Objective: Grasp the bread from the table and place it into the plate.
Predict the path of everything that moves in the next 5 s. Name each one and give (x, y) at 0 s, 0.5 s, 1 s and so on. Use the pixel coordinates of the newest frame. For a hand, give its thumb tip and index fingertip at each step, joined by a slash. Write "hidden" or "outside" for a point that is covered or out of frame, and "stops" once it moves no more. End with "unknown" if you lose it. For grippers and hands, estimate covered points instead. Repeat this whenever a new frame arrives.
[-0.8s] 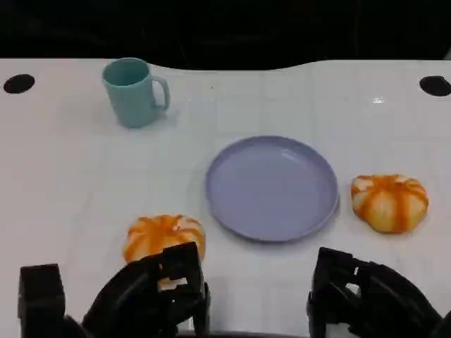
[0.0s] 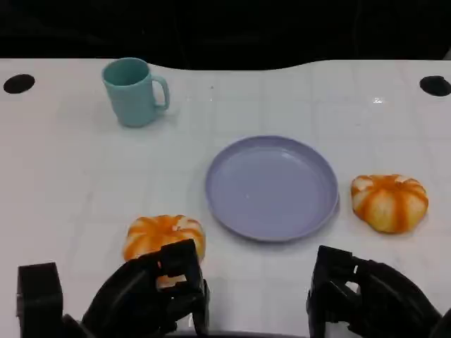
orange striped bread bun: (164, 249) (164, 249) (164, 249) (164, 249) (164, 249) (165, 246) (167, 243) (169, 239) (190, 217) (215, 190) (240, 163)
left black robot hand: (206, 291)/(202, 332) (199, 285)/(213, 258) (173, 278)/(191, 212) (160, 275)/(180, 198) (155, 277)/(177, 207) (158, 274)/(176, 213) (164, 269)/(176, 217) (171, 263)/(176, 222) (189, 244)/(195, 202) (209, 223)/(219, 177) (229, 201)/(243, 152)
right black robot hand: (310, 301)/(318, 336) (309, 303)/(317, 337) (309, 303)/(317, 337) (309, 303)/(316, 337) (307, 304)/(315, 337) (307, 304)/(314, 337) (307, 304)/(314, 337) (307, 304)/(314, 337) (307, 306)/(314, 337) (307, 309)/(314, 337) (307, 313)/(314, 337)

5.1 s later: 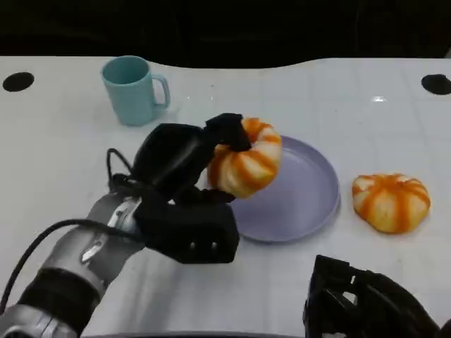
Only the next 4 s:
orange striped bread bun: (245, 158) (256, 172) (267, 186) (273, 195) stops
left black robot hand: (233, 196)/(248, 147) (238, 201)/(256, 149) (244, 206)/(264, 152) (245, 207)/(263, 158) (240, 205)/(249, 172) (235, 202)/(235, 185) (209, 238)/(203, 280) (209, 280)/(207, 334) (211, 291)/(205, 336)

